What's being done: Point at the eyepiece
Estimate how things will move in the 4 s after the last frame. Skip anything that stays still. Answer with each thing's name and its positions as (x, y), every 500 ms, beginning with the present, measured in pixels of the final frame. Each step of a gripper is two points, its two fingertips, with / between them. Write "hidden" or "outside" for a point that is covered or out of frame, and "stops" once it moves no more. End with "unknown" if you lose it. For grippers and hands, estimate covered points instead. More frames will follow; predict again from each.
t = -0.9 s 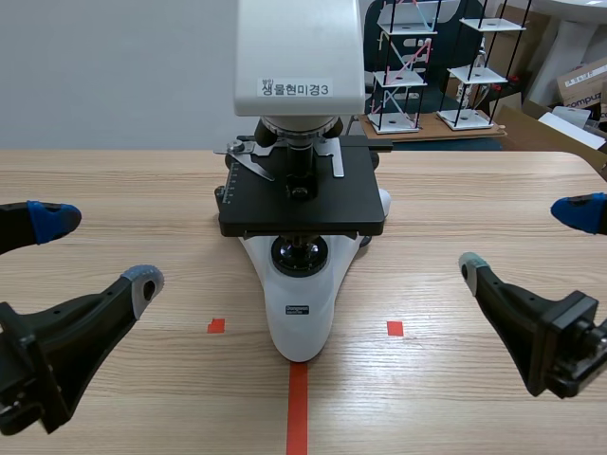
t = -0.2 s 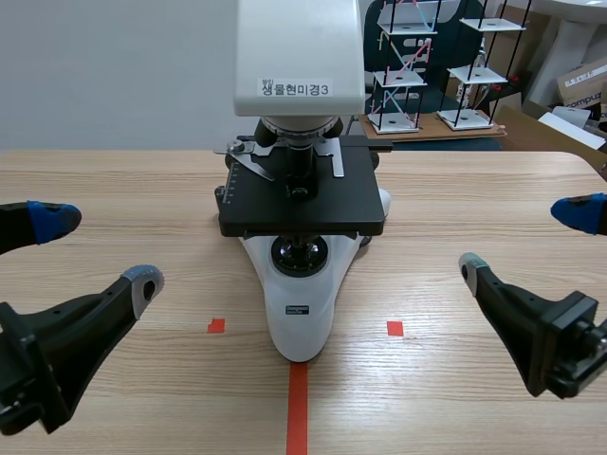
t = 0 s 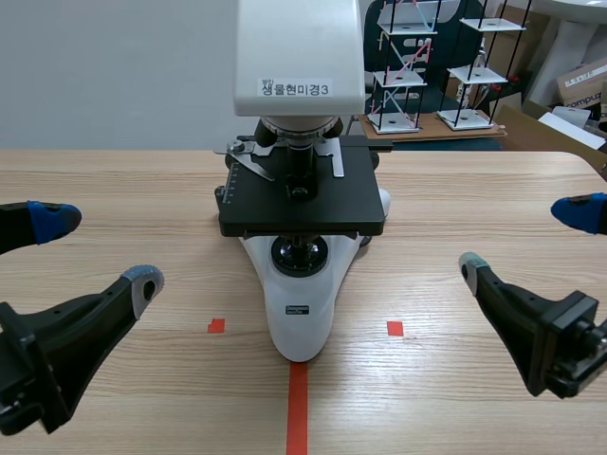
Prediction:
right gripper: (553, 209)/(466, 258) (578, 203)/(553, 209) outside outside outside outside outside outside outside

